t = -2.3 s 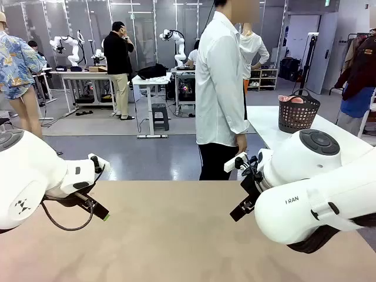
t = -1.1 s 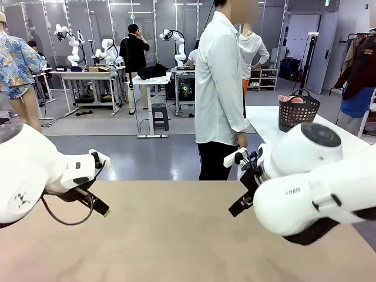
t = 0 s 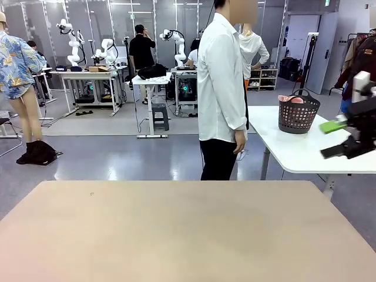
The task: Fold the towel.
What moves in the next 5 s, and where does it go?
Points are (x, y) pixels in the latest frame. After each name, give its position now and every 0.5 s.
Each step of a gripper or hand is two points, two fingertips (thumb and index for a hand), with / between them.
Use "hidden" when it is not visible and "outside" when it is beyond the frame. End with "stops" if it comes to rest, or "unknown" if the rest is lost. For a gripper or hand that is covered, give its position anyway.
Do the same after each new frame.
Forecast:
black perforated basket: (298, 114) (298, 114) (298, 114) (297, 113) (289, 113) (252, 121) (227, 135) (255, 164) (270, 179) (275, 180) (282, 181)
pink towel: (295, 112) (295, 112) (295, 112) (295, 112) (288, 113) (251, 120) (225, 134) (253, 162) (268, 181) (270, 165) (221, 123)
hand on the left: (244, 145)/(237, 153) (243, 143)/(236, 151) (246, 140)/(239, 147) (271, 117)/(270, 128) (284, 100)/(286, 113) (239, 106)/(243, 117) (200, 106)/(204, 111) (241, 134)/(245, 141) (269, 162)/(266, 172) (272, 150)/(270, 161) (204, 104)/(203, 115)
hand on the right: outside outside outside outside (245, 120)/(244, 127) (242, 103)/(247, 108) (233, 113)/(238, 116) (260, 136)/(267, 136) (277, 150)/(284, 148) (285, 150)/(290, 148) (291, 151)/(296, 149)
robot's right gripper: (328, 156)/(329, 130) outside outside stops

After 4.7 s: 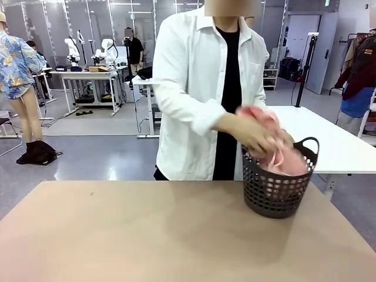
pink towel: (272, 152) (187, 103) (175, 217) (176, 213) (175, 209) (175, 207) (176, 204) (176, 201) (176, 193) (174, 173) (171, 178)
hand on the left: (274, 138)/(274, 150) (157, 82)/(155, 92) (172, 199)/(160, 201) (182, 163)/(180, 170) (183, 140)/(177, 150) (158, 170)/(157, 179) (146, 185)/(143, 201) (184, 192)/(181, 213) (163, 162)/(160, 178) (110, 119)/(115, 130) (93, 126)/(101, 141)
hand on the right: (288, 147)/(293, 147) (292, 154)/(298, 150) (293, 151)/(305, 147) (200, 126)/(204, 132) (173, 197)/(180, 206) (198, 150)/(196, 162) (192, 132)/(189, 138) (193, 134)/(190, 139) (209, 131)/(209, 137) (231, 117)/(232, 125) (235, 125)/(232, 135)

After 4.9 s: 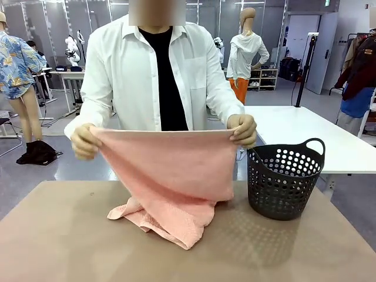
pink towel: (172, 180) (169, 171) (166, 169) (167, 169) (169, 170) (169, 169) (170, 170) (171, 168) (172, 166) (171, 164) (170, 162)
hand on the left: (94, 127)/(102, 143) (87, 119)/(96, 130) (82, 112)/(92, 123) (85, 112)/(93, 124) (86, 115)/(96, 126) (88, 113)/(96, 124) (87, 110)/(89, 119) (86, 107)/(89, 115) (86, 103)/(89, 111) (84, 102)/(88, 109) (83, 100)/(86, 107)
hand on the right: (234, 127)/(230, 137) (240, 116)/(237, 126) (243, 118)/(240, 126) (244, 117)/(241, 125) (246, 117)/(242, 126) (247, 114)/(244, 122) (248, 116)/(246, 125) (251, 115)/(248, 124) (253, 114)/(251, 123) (253, 112)/(251, 120) (253, 109)/(250, 118)
robot's left gripper: outside outside outside outside outside outside outside outside (3, 62)/(24, 33) (41, 65)/(62, 38) (86, 86)/(103, 66)
robot's right gripper: outside outside outside outside outside (360, 91)/(366, 102) (360, 90)/(367, 102) (346, 75)/(354, 90) (289, 41)/(296, 64) (264, 43)/(269, 66) (238, 67)/(240, 87)

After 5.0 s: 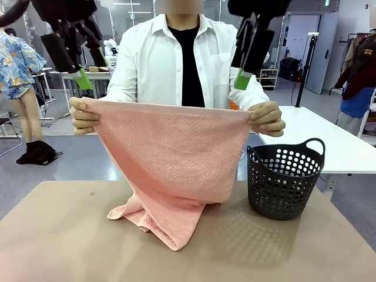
hand on the left: (83, 100)/(86, 107) (83, 99)/(86, 106) (82, 99)/(90, 109) (82, 98)/(89, 110) (81, 95)/(88, 107) (80, 97)/(86, 107) (84, 104)/(88, 114) (105, 135)/(105, 146) (127, 166)/(122, 179) (154, 171)/(149, 183) (171, 143)/(175, 152)
hand on the right: (253, 109)/(250, 118) (253, 106)/(250, 115) (253, 103)/(249, 111) (251, 102)/(248, 109) (250, 100)/(247, 107) (250, 102)/(247, 108) (247, 105)/(244, 112) (235, 121)/(231, 128) (223, 137)/(218, 144) (216, 143)/(209, 150) (216, 120)/(209, 126)
robot's left gripper: (86, 86)/(103, 66) (92, 102)/(107, 82) (93, 113)/(106, 94) (97, 117)/(104, 106) (99, 117)/(103, 111) (102, 115)/(102, 115) stops
robot's right gripper: (238, 67)/(240, 87) (231, 82)/(232, 101) (227, 92)/(227, 111) (227, 108)/(228, 126) (228, 116)/(229, 128) (228, 124)/(228, 126) stops

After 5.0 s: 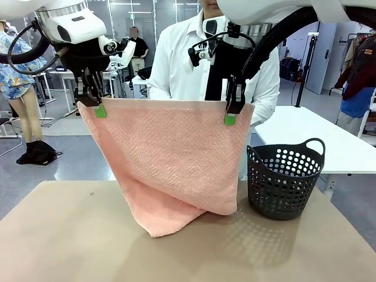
pink towel: (170, 159) (173, 147) (173, 144) (172, 142) (169, 148) (164, 154) (170, 130) (167, 157) (166, 160) stops
hand on the left: (171, 143)/(175, 152) (171, 122)/(184, 124) (171, 111)/(185, 108) (156, 117)/(166, 118) (137, 120)/(143, 124) (117, 122)/(120, 131) (114, 59)/(115, 66) (106, 98)/(106, 108) (89, 98)/(96, 109) (79, 98)/(91, 110) (81, 97)/(92, 110)
hand on the right: (216, 120)/(209, 126) (207, 93)/(203, 99) (198, 90)/(194, 94) (202, 90)/(197, 92) (213, 102)/(208, 107) (223, 115)/(219, 123) (226, 56)/(224, 64) (243, 97)/(244, 106) (247, 101)/(241, 111) (250, 102)/(240, 114) (250, 102)/(240, 114)

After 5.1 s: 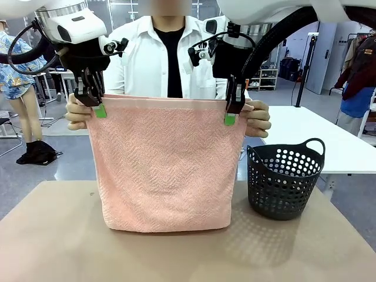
pink towel: (167, 161) (169, 163) (169, 160) (169, 159) (169, 158) (170, 157) (170, 156) (169, 154) (169, 153) (168, 151) (168, 148)
hand on the left: (82, 97)/(92, 110) (90, 100)/(98, 109) (92, 97)/(100, 108) (91, 94)/(99, 106) (89, 92)/(98, 104) (87, 89)/(97, 101) (85, 87)/(96, 99) (84, 86)/(95, 98) (83, 85)/(93, 97) (106, 136)/(107, 149) (128, 188)/(121, 201)
hand on the right: (250, 102)/(240, 114) (249, 102)/(242, 112) (246, 98)/(241, 106) (246, 95)/(241, 103) (246, 92)/(242, 100) (248, 89)/(243, 97) (249, 87)/(244, 94) (249, 85)/(244, 93) (248, 83)/(244, 91) (232, 134)/(228, 143) (215, 184)/(213, 195)
robot's left gripper: (102, 119)/(105, 112) (100, 112)/(105, 102) (89, 95)/(98, 73) (90, 95)/(99, 73) (98, 98)/(105, 78) (107, 103)/(114, 84) (113, 111)/(118, 97) (114, 110)/(117, 102) (115, 106)/(115, 104) stops
robot's right gripper: (229, 121)/(229, 126) (230, 110)/(231, 125) (234, 79)/(234, 100) (234, 77)/(234, 99) (228, 84)/(229, 104) (224, 89)/(226, 108) (224, 99)/(226, 115) (222, 111)/(222, 113) stops

